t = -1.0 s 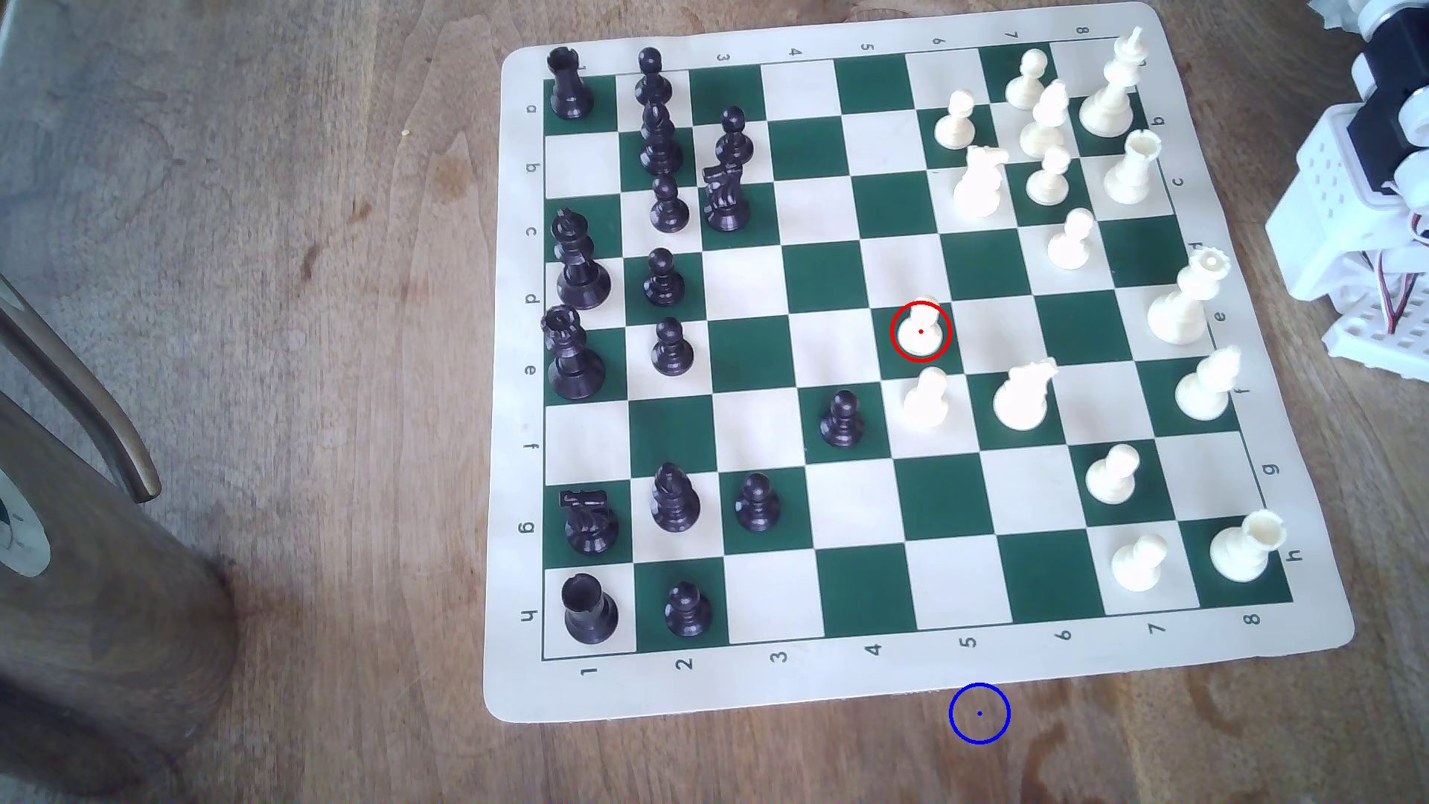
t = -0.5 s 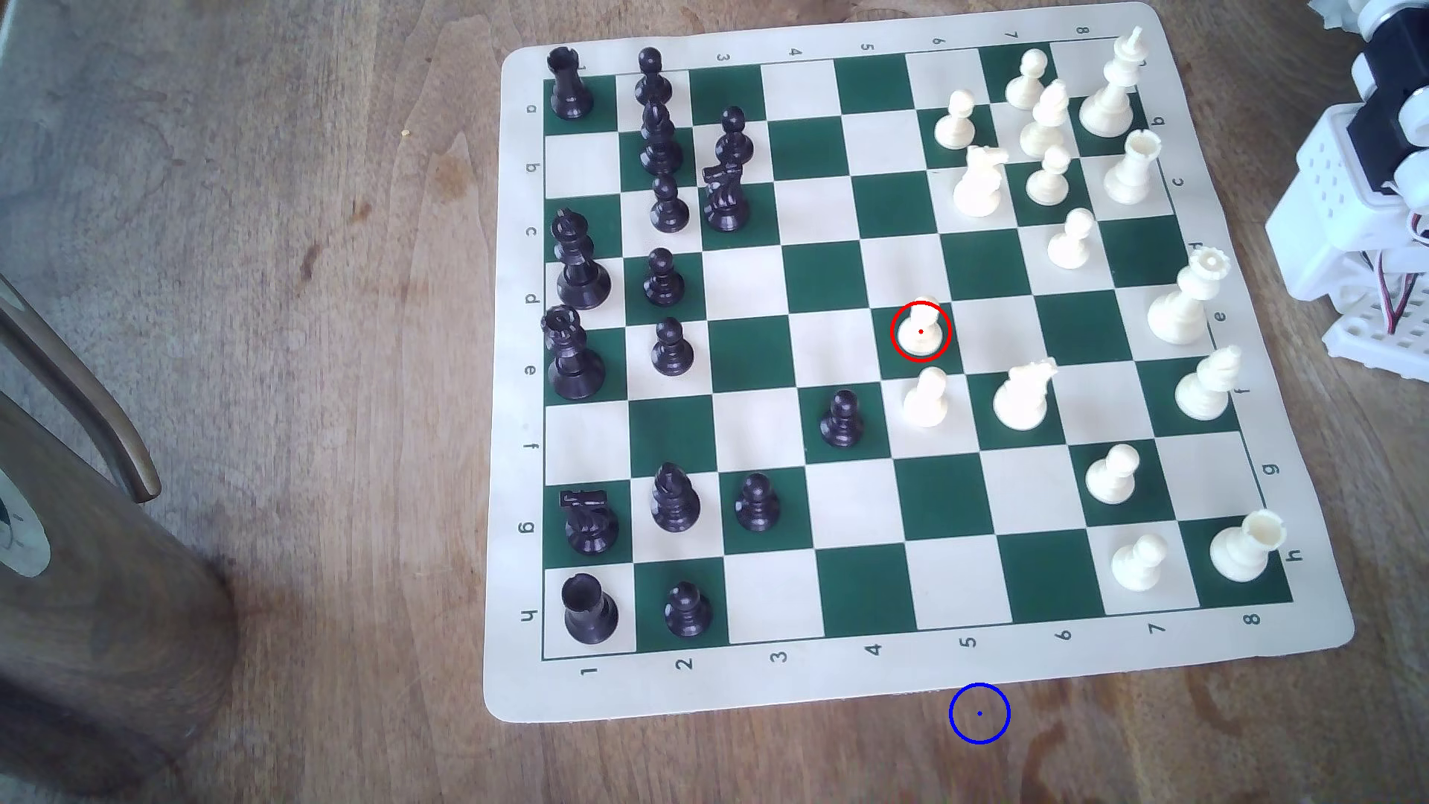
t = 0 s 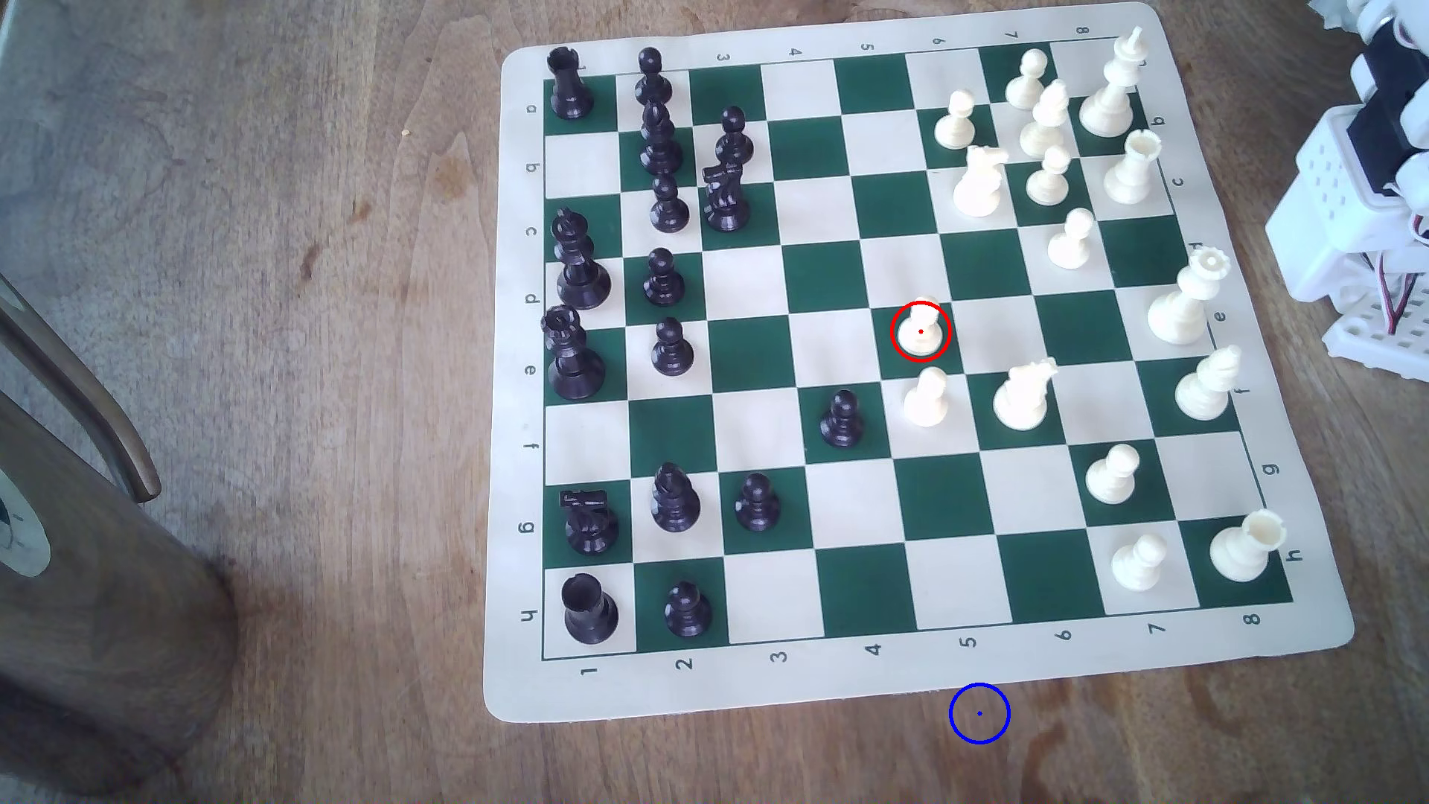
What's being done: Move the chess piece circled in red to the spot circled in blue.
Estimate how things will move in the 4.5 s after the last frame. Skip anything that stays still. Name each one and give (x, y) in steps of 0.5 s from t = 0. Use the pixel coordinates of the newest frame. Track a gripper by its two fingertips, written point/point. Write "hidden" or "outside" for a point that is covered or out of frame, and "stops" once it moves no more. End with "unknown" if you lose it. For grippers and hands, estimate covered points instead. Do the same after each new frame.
white pawn: (920, 331) (920, 331) (920, 331) (920, 331) (920, 330) (921, 328) (922, 326) (927, 354) (952, 503) (977, 653)
gripper: outside (914, 162)/(913, 162) (917, 271)/(916, 261) (901, 278)/(903, 249) (917, 313)/(917, 269) (921, 326)/(922, 297) (903, 326)/(906, 299) (902, 302)/(903, 291) (967, 490)/(961, 476) (1000, 725)/(989, 711)

